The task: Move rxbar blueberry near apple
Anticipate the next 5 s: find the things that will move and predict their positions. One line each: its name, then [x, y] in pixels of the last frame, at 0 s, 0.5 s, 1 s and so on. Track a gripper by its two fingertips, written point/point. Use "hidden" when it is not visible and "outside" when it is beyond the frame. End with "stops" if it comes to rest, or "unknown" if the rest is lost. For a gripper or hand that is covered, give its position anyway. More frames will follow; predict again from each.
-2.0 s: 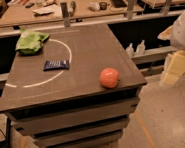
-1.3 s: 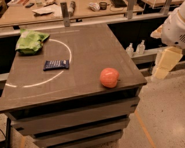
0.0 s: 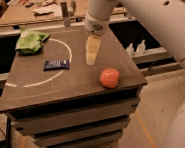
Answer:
dark blue rxbar snack bar: [56, 65] [56, 65] [56, 65] [56, 65] [56, 65] [56, 65] [56, 67] [62, 65] [79, 56] [92, 57] [105, 58]
robot gripper with yellow fingers: [90, 64]/[90, 56] [76, 66]/[76, 57] [69, 69]/[69, 59] [64, 72]/[64, 60] [61, 76]/[60, 61] [59, 75]/[59, 62] [59, 71]/[58, 65] [65, 68]/[64, 63] [83, 60]/[82, 54] [96, 54]/[95, 50] [108, 48]/[107, 46]

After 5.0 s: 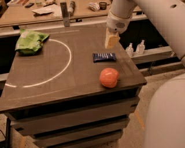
dark blue rxbar snack bar: [105, 58] [105, 58] [105, 58] [105, 58] [105, 58] [105, 58] [105, 58] [104, 58] [103, 60] [109, 57] [111, 56]
robot gripper with yellow fingers: [108, 48]/[107, 46] [117, 50]/[116, 48] [119, 51]/[118, 49] [119, 55]/[117, 51] [115, 63]/[114, 52] [111, 66]/[110, 54] [107, 67]/[106, 54] [107, 66]/[105, 55] [106, 63]/[105, 58] [115, 56]/[113, 53] [122, 52]/[120, 50]

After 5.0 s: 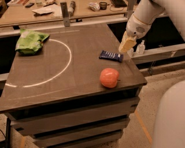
robot gripper with yellow fingers: [122, 52]/[120, 50] [124, 53]/[122, 50] [124, 53]/[122, 50] [121, 55]/[120, 51] [120, 62]/[120, 54] [116, 65]/[116, 55] [111, 66]/[112, 54] [112, 62]/[112, 55] [112, 61]/[112, 55] [113, 60]/[112, 54] [114, 62]/[114, 55]

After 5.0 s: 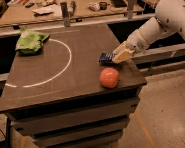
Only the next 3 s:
dark blue rxbar snack bar: [112, 58] [115, 60] [120, 62] [123, 65] [125, 69] [125, 71] [124, 76]
robot gripper with yellow fingers: [114, 62]/[114, 55] [118, 64]/[117, 56] [124, 65]/[123, 57] [127, 69]/[125, 61] [128, 72]/[127, 64] [128, 75]/[126, 66] [128, 78]/[127, 68]

